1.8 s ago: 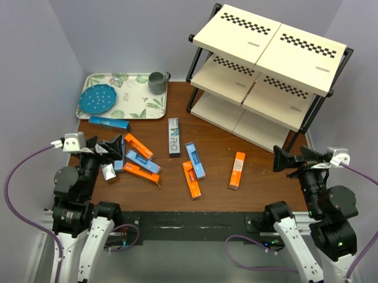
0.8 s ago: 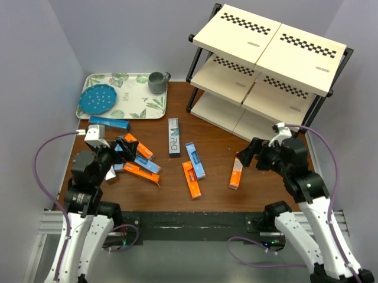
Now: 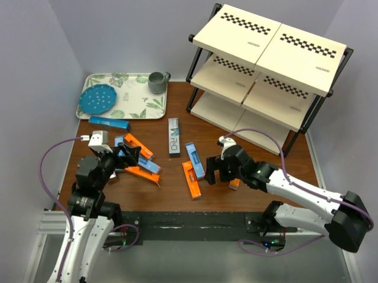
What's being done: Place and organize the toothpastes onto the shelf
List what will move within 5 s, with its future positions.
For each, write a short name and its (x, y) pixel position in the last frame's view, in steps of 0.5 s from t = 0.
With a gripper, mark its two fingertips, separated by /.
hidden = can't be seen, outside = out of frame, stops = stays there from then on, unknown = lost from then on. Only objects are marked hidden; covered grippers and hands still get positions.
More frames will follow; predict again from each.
light blue toothpaste box: (195, 160) (195, 160) (195, 160) (194, 160) (195, 160) (196, 156) (194, 137) (197, 88) (218, 37) (234, 21) (233, 30)
robot's left gripper: (121, 147)/(140, 147) (122, 148)/(141, 147) (124, 148)/(142, 148) (125, 148)/(143, 148) (125, 148)/(143, 148) (125, 149)/(143, 148) (124, 148)/(142, 148) (124, 148)/(142, 147) (127, 149)/(145, 149) (131, 150)/(148, 151) (131, 150)/(149, 151)
robot's right gripper: (205, 178)/(222, 172) (195, 177)/(213, 169) (195, 171)/(209, 166) (197, 175)/(209, 170) (198, 176)/(208, 171) (200, 174)/(207, 171) (200, 159)/(208, 155) (194, 114)/(204, 110) (217, 63)/(228, 62) (234, 46)/(245, 47) (228, 47)/(245, 49)

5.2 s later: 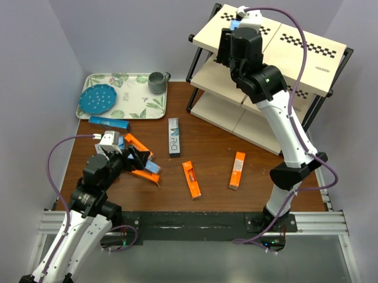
light blue toothpaste box: (232, 35) (232, 35) (227, 31) (225, 29) stops
robot's right gripper: (225, 48)/(241, 49) (222, 47)/(236, 48) (217, 43)/(229, 44) (211, 40)/(225, 41) (210, 40)/(222, 41) (211, 39)/(221, 40) (212, 37)/(222, 38) (207, 42)/(225, 41) (190, 112)/(208, 103) (177, 170)/(188, 156) (168, 175)/(179, 161)

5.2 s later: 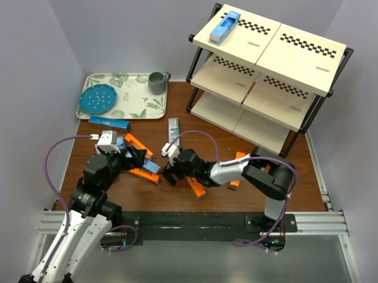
light blue toothpaste box: (142, 162) (141, 161) (141, 160) (143, 160) (156, 158) (189, 103) (223, 52) (249, 37) (253, 39) stops
robot's right gripper: (164, 176)/(174, 162) (151, 181)/(160, 165) (148, 177)/(156, 165) (151, 173)/(156, 167) (164, 170)/(169, 164) (183, 128)/(191, 123) (225, 69)/(237, 67) (249, 52)/(260, 53) (249, 50)/(265, 54) (245, 51)/(264, 56) (238, 51)/(256, 54)

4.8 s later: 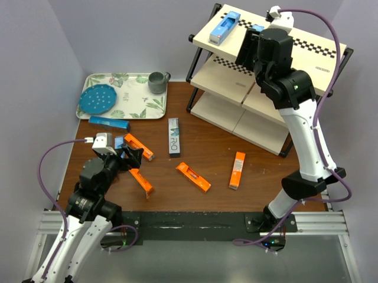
robot's left gripper: (123, 149)/(142, 148) (123, 149)/(142, 148) (124, 149)/(142, 149) (124, 149)/(142, 149) (123, 149)/(142, 148) (122, 156)/(141, 151) (117, 158)/(134, 152) (112, 148)/(127, 143) (116, 147)/(126, 144) (115, 148)/(123, 145) (108, 137)/(115, 132)
robot's right gripper: (243, 50)/(261, 54) (239, 51)/(256, 54) (240, 49)/(253, 50) (241, 46)/(252, 47) (235, 48)/(256, 50) (233, 91)/(256, 89) (224, 134)/(243, 130) (224, 141)/(241, 136) (221, 146)/(237, 139) (218, 151)/(233, 143) (193, 165)/(207, 151)

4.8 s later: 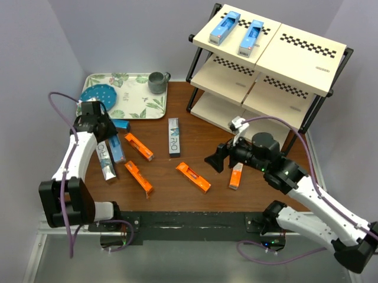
light blue toothpaste box: (115, 145) (126, 150) (131, 151) (133, 151) (133, 153) (138, 145) (155, 117) (218, 64) (271, 45) hidden hidden
robot's left gripper: (108, 136)/(115, 132) (117, 142)/(123, 135) (126, 146)/(131, 139) (126, 148)/(132, 141) (125, 149)/(131, 142) (116, 139)/(132, 126) (94, 121)/(117, 115) (107, 139)/(129, 137) (117, 143)/(137, 142) (120, 141)/(141, 141) (121, 141)/(141, 142)
robot's right gripper: (205, 159)/(219, 147) (168, 183)/(180, 164) (137, 183)/(151, 163) (132, 172)/(142, 158) (135, 167)/(141, 160) (138, 165)/(144, 158) (159, 133)/(167, 127) (215, 77)/(227, 73) (265, 52)/(278, 52) (274, 52)/(286, 54) (276, 54)/(287, 57)

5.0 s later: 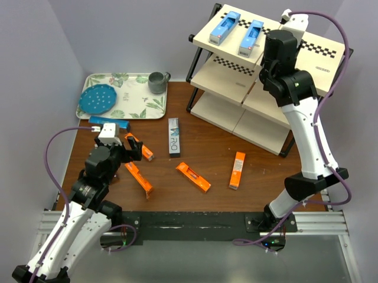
robot's left gripper: (121, 141)/(141, 142) (121, 141)/(142, 142) (121, 141)/(142, 142) (121, 141)/(142, 142) (123, 142)/(144, 143) (122, 143)/(142, 143) (122, 144)/(143, 144) (122, 144)/(143, 144) (124, 145)/(144, 145) (125, 145)/(145, 145) (127, 146)/(147, 147)
robot's right gripper: (276, 53)/(287, 56) (277, 57)/(288, 60) (277, 56)/(288, 59) (266, 53)/(293, 60) (262, 74)/(292, 75) (231, 148)/(251, 143) (201, 186)/(218, 176) (193, 191)/(210, 180) (188, 198)/(198, 189) (188, 194)/(197, 189) (186, 191)/(198, 185)

